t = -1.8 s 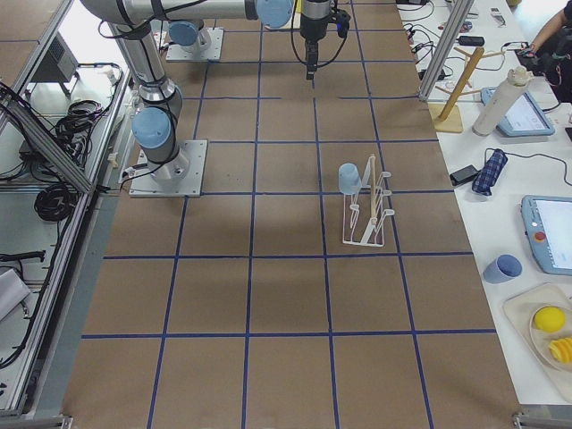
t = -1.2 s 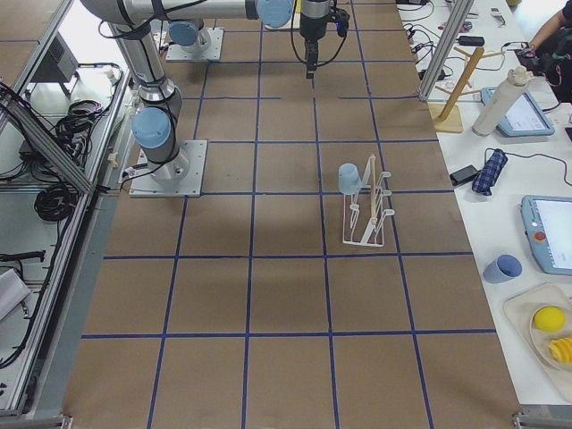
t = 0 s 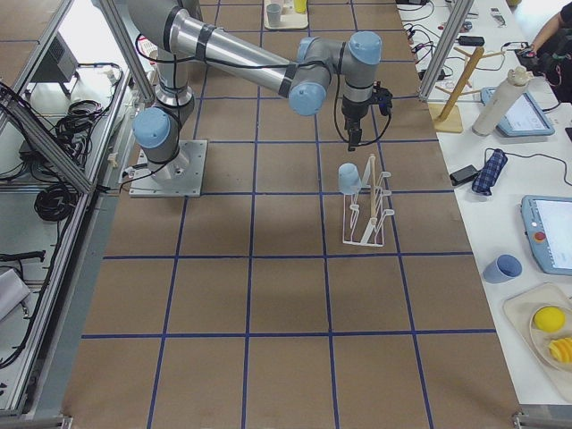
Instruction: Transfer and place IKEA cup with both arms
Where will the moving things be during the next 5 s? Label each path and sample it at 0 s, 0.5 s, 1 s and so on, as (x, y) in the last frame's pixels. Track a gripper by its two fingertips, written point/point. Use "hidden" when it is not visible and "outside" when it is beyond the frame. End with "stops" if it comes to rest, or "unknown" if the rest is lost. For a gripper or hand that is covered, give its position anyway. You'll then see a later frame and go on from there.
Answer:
light blue cup: (349, 179) (349, 179) (349, 179) (349, 178) (349, 177) (347, 170) (344, 158) (332, 134) hidden hidden hidden
robot's right gripper: (348, 130)/(351, 150) (352, 152)/(355, 172) (349, 159)/(352, 178) (347, 162)/(350, 182) (347, 165)/(350, 182) (348, 165)/(350, 179) (342, 146)/(344, 160) (323, 108)/(324, 125) (307, 73)/(306, 92) (304, 38)/(298, 58) (305, 8)/(295, 26)

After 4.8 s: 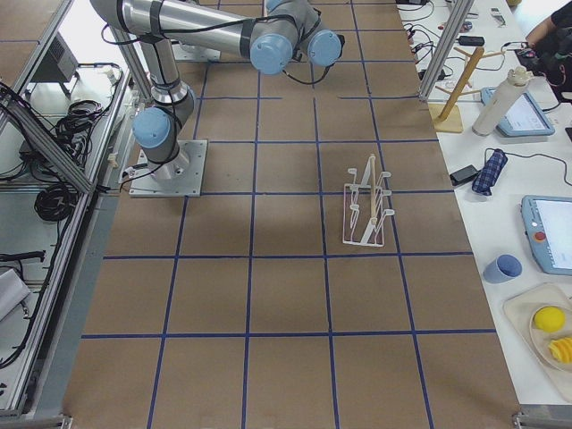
robot's right gripper: (304, 18)/(295, 37) outside/(294, 9) outside outside outside outside stops

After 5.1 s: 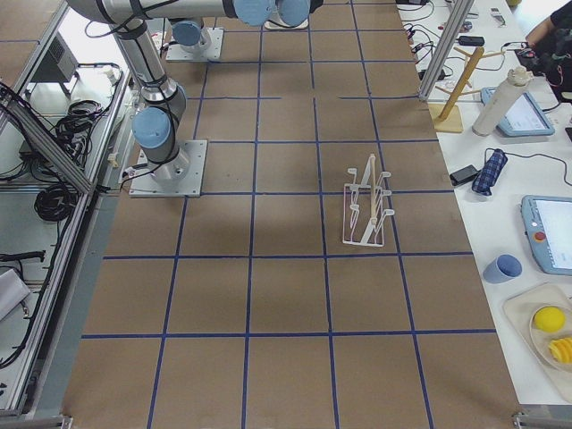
robot's right gripper: outside outside outside outside/(295, 14) (309, 31)/(299, 56) (320, 61)/(316, 82) (328, 62)/(327, 81) (330, 60)/(330, 78) (333, 56)/(333, 73) (332, 54)/(332, 71) (327, 56)/(329, 73)

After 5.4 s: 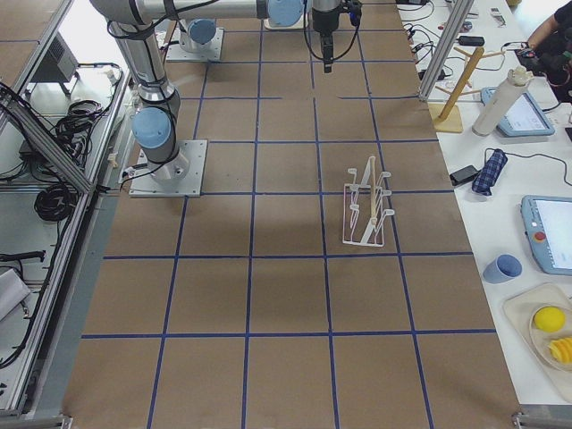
robot's left gripper: (306, 4)/(306, 5) (303, 8)/(303, 8) (301, 11)/(301, 11) (299, 13)/(299, 13) (298, 14)/(298, 14) (297, 7)/(296, 14) outside outside outside outside outside

